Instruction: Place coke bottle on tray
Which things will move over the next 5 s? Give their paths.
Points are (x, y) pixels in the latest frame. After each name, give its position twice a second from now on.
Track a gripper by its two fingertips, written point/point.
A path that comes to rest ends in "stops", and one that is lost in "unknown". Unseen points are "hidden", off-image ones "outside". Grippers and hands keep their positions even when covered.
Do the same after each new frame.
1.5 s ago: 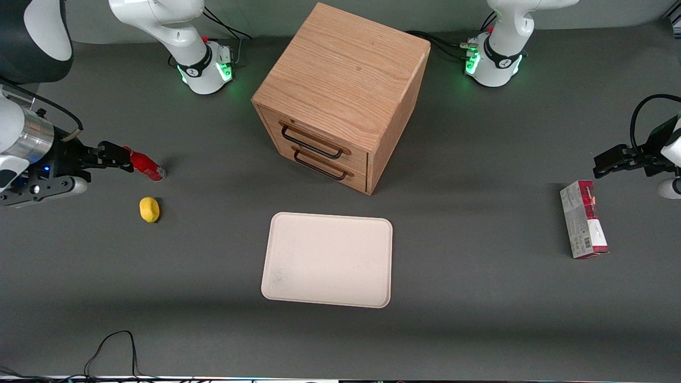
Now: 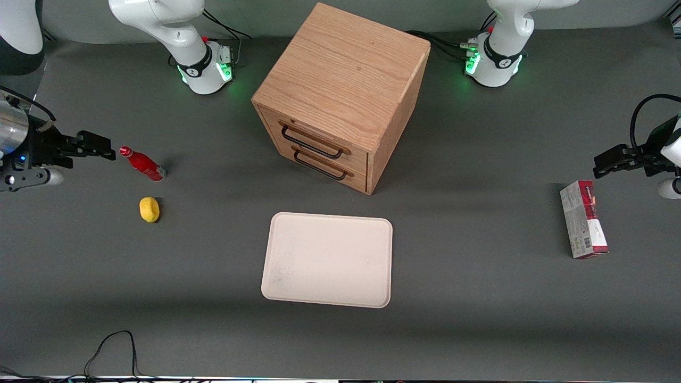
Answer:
red coke bottle: (144, 164) (144, 164) (144, 164) (144, 164) (144, 164) (144, 164) (144, 164) (144, 164) (127, 162) (128, 173) (152, 195)
gripper: (73, 163)/(112, 156) (45, 119)/(83, 113) (56, 112)/(91, 105) (79, 135)/(111, 129) (106, 155)/(135, 150) (109, 157)/(138, 151) (113, 156)/(137, 152) (123, 156)/(133, 154) (113, 155)/(124, 153) (60, 146)/(73, 144) (69, 174)/(83, 172)

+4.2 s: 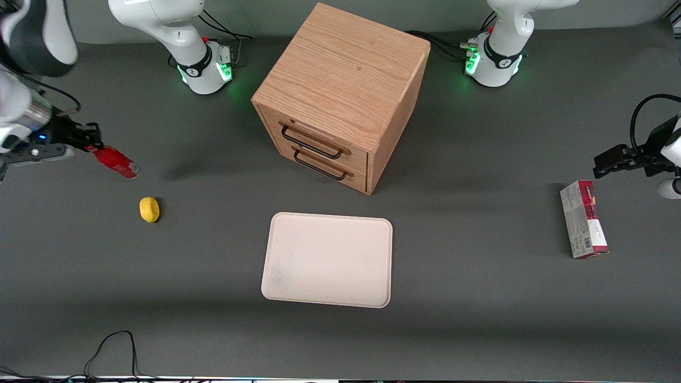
red coke bottle: (114, 161) (138, 183) (163, 204) (194, 224) (229, 243) (264, 262) (275, 267) stops
gripper: (90, 149)/(102, 147) (50, 156)/(64, 154) (105, 189)/(119, 187) (210, 236)/(222, 238) (255, 256)/(266, 259) (259, 258)/(269, 261) (251, 257)/(275, 265) (244, 257)/(276, 266) (187, 220)/(223, 225) (111, 154)/(150, 150) (102, 137)/(141, 131)

